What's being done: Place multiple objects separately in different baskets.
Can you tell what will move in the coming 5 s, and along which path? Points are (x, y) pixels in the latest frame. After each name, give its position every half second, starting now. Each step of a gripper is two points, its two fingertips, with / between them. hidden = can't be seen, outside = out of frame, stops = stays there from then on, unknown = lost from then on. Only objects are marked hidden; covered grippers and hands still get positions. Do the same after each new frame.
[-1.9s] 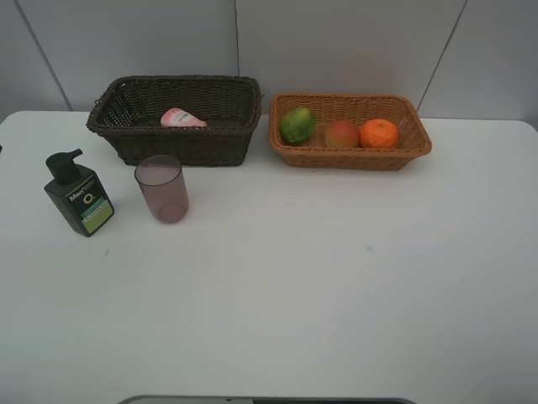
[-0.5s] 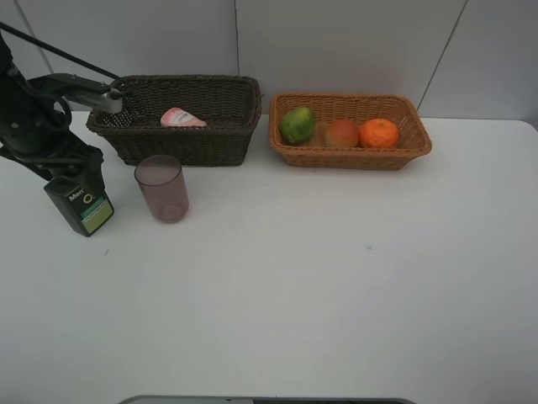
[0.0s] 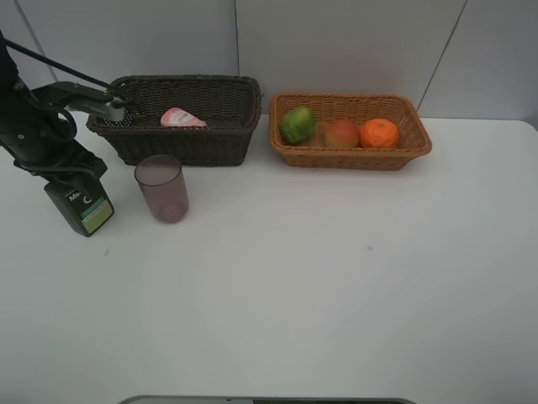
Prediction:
dark green pump bottle: (81, 196) (81, 195) (78, 157) (75, 120) (87, 81) (114, 78) (130, 92) (138, 104) (140, 106) hidden hidden
black robot gripper: (95, 199)/(69, 186) (92, 197)/(71, 186) (90, 159)/(70, 149) (88, 120)/(68, 113) (100, 83)/(80, 78) (126, 82)/(106, 77) (142, 96)/(121, 91) (151, 106)/(125, 100) (153, 92)/(111, 88) (167, 124)/(123, 114) (184, 166)/(141, 149)

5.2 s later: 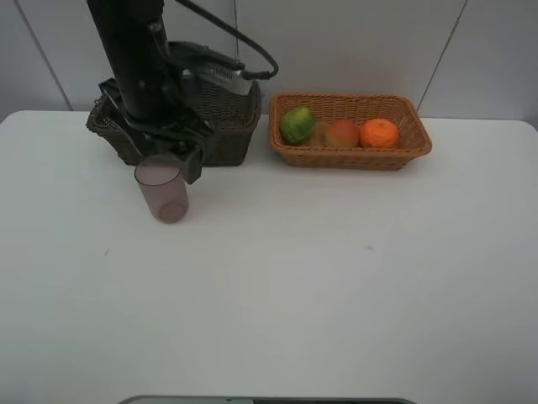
translucent purple cup: (162, 189) (162, 189) (162, 189) (161, 191) (160, 195) (158, 185) (168, 158) (188, 122) (208, 86) (210, 92) (213, 99)
black robot gripper: (191, 183)/(148, 163) (198, 202)/(156, 176) (197, 212)/(162, 189) (190, 213)/(166, 196) (183, 212)/(168, 201) (180, 201)/(168, 192) (190, 174)/(178, 165) (209, 135)/(197, 128) (228, 96)/(216, 90) (225, 90)/(203, 83) (223, 84)/(189, 75)

